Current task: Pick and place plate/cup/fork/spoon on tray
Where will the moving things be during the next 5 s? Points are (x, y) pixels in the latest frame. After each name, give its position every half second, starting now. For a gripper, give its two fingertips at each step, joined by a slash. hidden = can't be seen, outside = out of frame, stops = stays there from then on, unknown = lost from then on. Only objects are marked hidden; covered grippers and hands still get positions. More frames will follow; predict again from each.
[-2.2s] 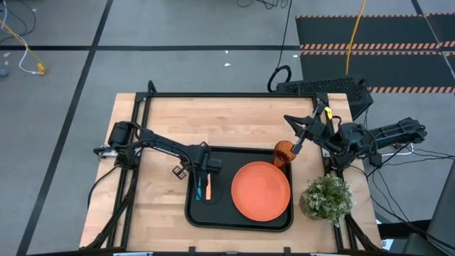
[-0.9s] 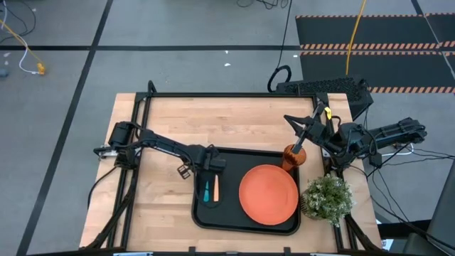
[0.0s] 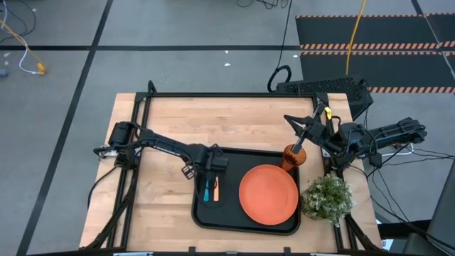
orange plate: (269, 194) (269, 194) (269, 194) (269, 194) (269, 194) (269, 194) (269, 194) (269, 194) (261, 185) (255, 181) (252, 183)
robot's left gripper: (207, 159)/(203, 162) (211, 156)/(207, 159) (211, 154)/(207, 157) (214, 159)/(210, 162) (233, 175)/(229, 178) (244, 190)/(239, 191) (242, 198)/(236, 199) (242, 195)/(237, 196) (236, 188)/(235, 188) (229, 183)/(228, 183) (226, 188)/(225, 189)

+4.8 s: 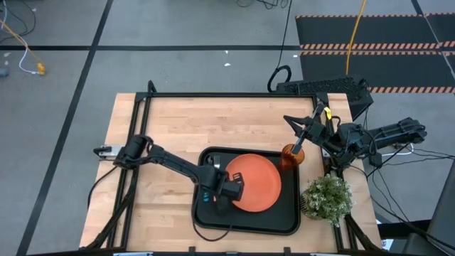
black tray: (247, 191) (247, 191) (247, 191) (247, 191) (247, 191) (247, 191) (247, 191) (247, 191) (245, 188) (241, 182) (236, 175)
orange plate: (252, 183) (251, 184) (250, 181) (250, 179) (250, 179) (250, 179) (250, 179) (250, 179) (248, 177) (245, 171) (241, 164)
translucent amber cup: (291, 157) (291, 157) (291, 157) (291, 157) (291, 157) (291, 157) (291, 157) (291, 157) (290, 155) (287, 151) (283, 146)
fork with peach handle: (217, 178) (217, 178) (217, 178) (217, 178) (217, 178) (217, 178) (217, 178) (217, 178) (216, 176) (212, 168) (209, 160)
spoon with blue handle: (208, 178) (208, 178) (208, 178) (208, 178) (208, 178) (208, 178) (208, 178) (208, 178) (207, 176) (204, 168) (200, 159)
robot's left gripper: (227, 187)/(226, 187) (225, 190)/(224, 190) (226, 188)/(225, 189) (228, 186)/(223, 189) (226, 161)/(219, 168) (211, 144)/(210, 151) (213, 138)/(213, 145) (217, 145)/(217, 151) (213, 144)/(212, 150) (210, 136)/(210, 142) (206, 128)/(207, 133)

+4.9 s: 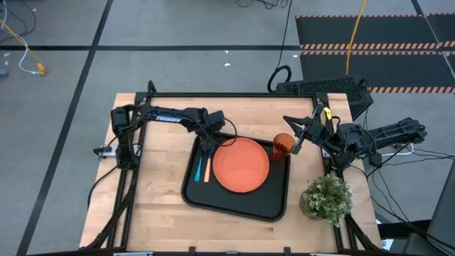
black tray: (237, 176) (235, 173) (234, 171) (234, 171) (234, 171) (234, 171) (234, 171) (234, 171) (235, 168) (235, 165) (236, 161)
orange plate: (241, 165) (239, 162) (238, 160) (238, 160) (238, 160) (238, 160) (238, 160) (238, 160) (238, 158) (239, 155) (239, 151)
translucent amber cup: (283, 146) (281, 145) (280, 143) (280, 143) (280, 143) (280, 143) (280, 143) (280, 143) (279, 139) (279, 134) (278, 129)
fork with peach handle: (209, 161) (208, 158) (207, 155) stops
robot's left gripper: (206, 129)/(208, 134) (204, 125)/(206, 130) (204, 124)/(206, 129) (215, 112)/(218, 118) (208, 119)/(210, 127) (199, 116)/(199, 124) (177, 109)/(178, 118) stops
robot's right gripper: (284, 117)/(284, 117) (284, 117)/(284, 117) (284, 117)/(284, 117) (283, 118)/(283, 118) (275, 145)/(276, 144) (235, 150)/(236, 149) (253, 194)/(253, 193) (265, 210)/(266, 209) (272, 205)/(272, 203) (277, 192)/(277, 191) (275, 187)/(275, 186)

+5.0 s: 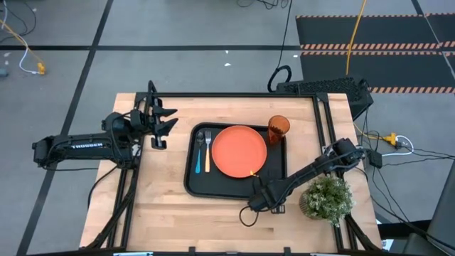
robot's right gripper: (275, 187)/(275, 186) (278, 184)/(278, 183) (279, 182)/(279, 181) (282, 185)/(283, 184) (272, 187)/(273, 186) (273, 177)/(273, 176) (291, 187)/(293, 185) (285, 177)/(291, 173) (281, 180)/(287, 176) (280, 180)/(286, 176) (280, 177)/(284, 174)

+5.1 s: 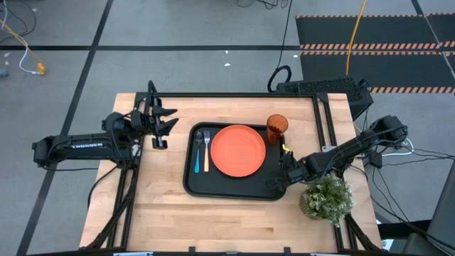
black tray: (235, 161) (234, 162) (233, 163) (232, 163) (232, 164) (230, 166) stops
orange plate: (238, 151) (236, 152) (235, 152) (235, 152) (234, 153) (232, 155) stops
translucent amber cup: (277, 128) (273, 128) (271, 127) (271, 127) (270, 128) (269, 130) (270, 131) (271, 130) (268, 131) stops
fork with peach handle: (206, 151) (205, 154) (204, 155) (203, 155) (203, 156) (201, 158) (201, 159) (203, 159) (199, 159) stops
spoon with blue handle: (198, 151) (196, 155) (195, 156) (195, 156) (194, 158) (193, 160) (193, 161) (194, 161) (190, 161) stops
robot's right gripper: (280, 177)/(284, 174) (279, 175)/(283, 172) (279, 174)/(282, 170) (278, 174)/(282, 170) (277, 172)/(280, 169) (278, 178)/(281, 175) (278, 179)/(282, 176) (279, 178)/(283, 175) (276, 179)/(279, 176) (276, 181)/(279, 178) (288, 166)/(288, 165)

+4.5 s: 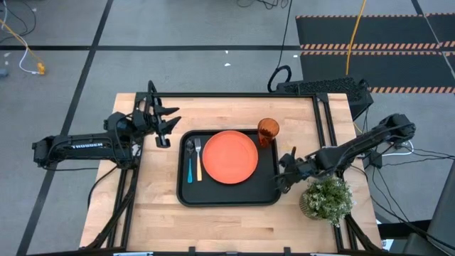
robot's left gripper: (178, 108)/(180, 117) (178, 113)/(179, 116) (165, 130)/(165, 130) (169, 133)/(169, 133) (170, 137)/(170, 137) stops
robot's right gripper: (276, 181)/(279, 178) (288, 166)/(288, 165) (297, 157)/(297, 157) (301, 155)/(301, 155) (304, 148)/(304, 148) (298, 162)/(298, 162) (292, 167)/(292, 167) (295, 174)/(295, 174) (289, 175)/(289, 175) stops

